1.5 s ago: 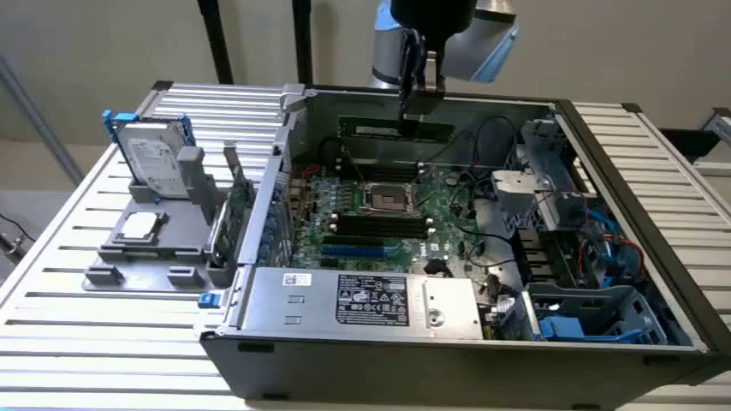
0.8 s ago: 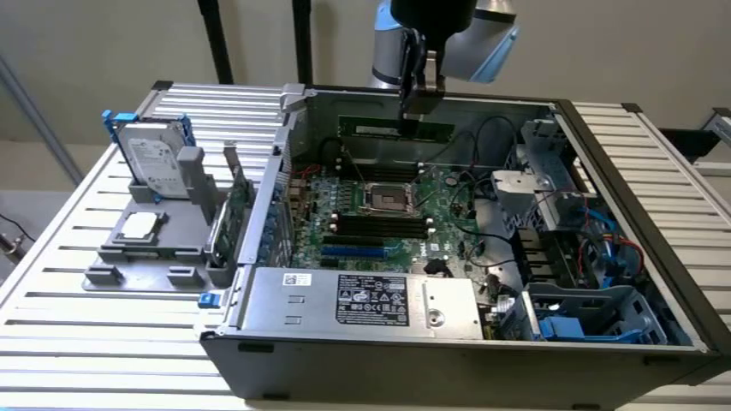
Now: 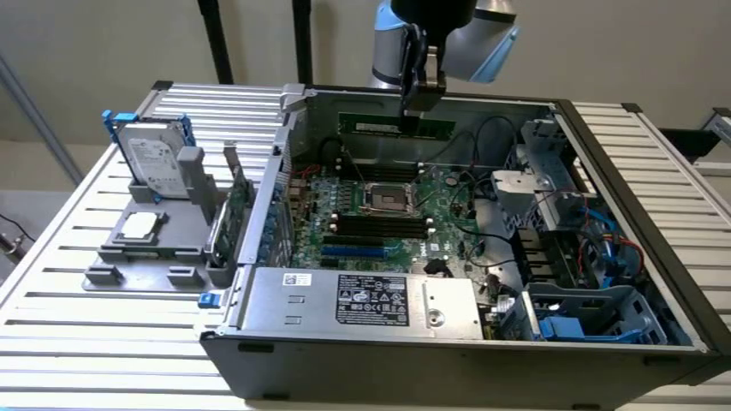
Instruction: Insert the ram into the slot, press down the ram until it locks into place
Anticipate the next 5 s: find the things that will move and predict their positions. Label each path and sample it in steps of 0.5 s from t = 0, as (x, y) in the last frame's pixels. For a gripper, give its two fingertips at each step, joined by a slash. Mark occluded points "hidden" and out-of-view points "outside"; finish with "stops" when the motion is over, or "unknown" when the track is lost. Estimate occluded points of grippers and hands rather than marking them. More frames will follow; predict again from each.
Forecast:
green RAM stick: (396, 127) (396, 131) (395, 134) (394, 138) (393, 142) (391, 147) (390, 151) (389, 155) (388, 161) (388, 166) (387, 171)
gripper: (411, 117)/(411, 118) (411, 117)/(411, 118) (410, 121)/(410, 123) (408, 127)/(408, 128) (406, 131)/(407, 133) (405, 135)/(405, 137) (403, 140)/(403, 141) (402, 144)/(402, 145) (401, 149)/(401, 151) (400, 154)/(400, 156) (399, 159)/(399, 161)

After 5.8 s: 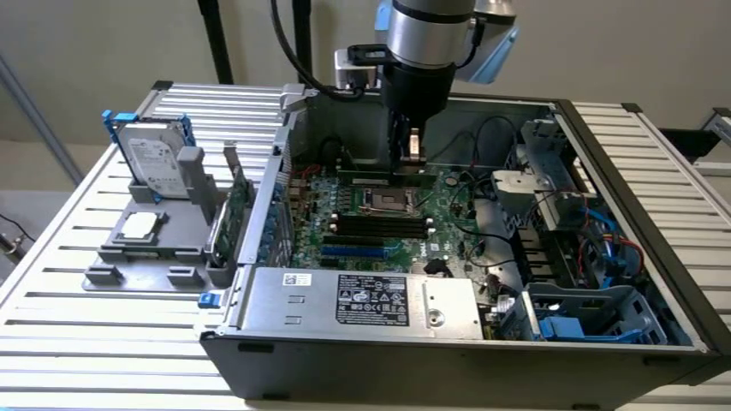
green RAM stick: (387, 180) (386, 188) (386, 194) (386, 199) (385, 204) (385, 209) (385, 215) (384, 216) stops
gripper: (397, 168)/(397, 170) (396, 175)/(397, 176) (396, 182)/(396, 183) (395, 188)/(395, 189) (395, 192)/(395, 194) (394, 197)/(394, 198) (393, 201)/(394, 203) (393, 205)/(393, 207) stops

